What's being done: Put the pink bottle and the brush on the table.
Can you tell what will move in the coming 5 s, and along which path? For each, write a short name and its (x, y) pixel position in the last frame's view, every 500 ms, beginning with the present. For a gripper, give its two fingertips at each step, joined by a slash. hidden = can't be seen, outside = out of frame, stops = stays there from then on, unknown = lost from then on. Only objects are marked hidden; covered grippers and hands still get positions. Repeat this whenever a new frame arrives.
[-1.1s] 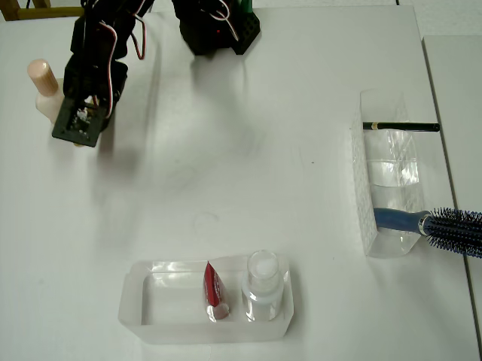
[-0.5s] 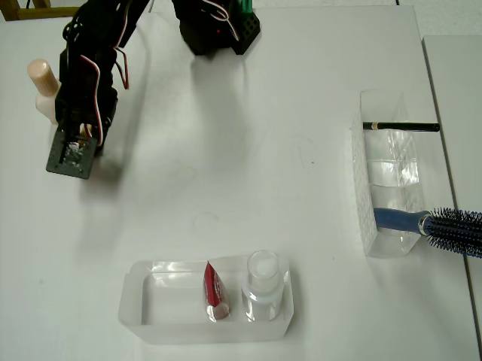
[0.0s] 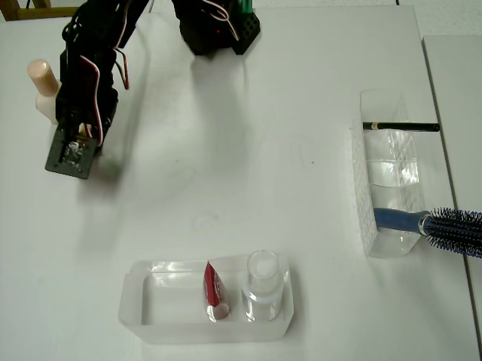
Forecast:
black and gold makeup brush: (87, 121) (94, 130) (98, 135) stops
gripper: (82, 155)/(86, 156) (85, 160)/(95, 162) (83, 158)/(114, 166) (74, 148)/(127, 161) (81, 149)/(134, 184) (117, 177)/(135, 192) (174, 176)/(178, 176) (200, 154)/(200, 154) (212, 137)/(212, 137) (213, 131)/(213, 131) (214, 130)/(214, 130)

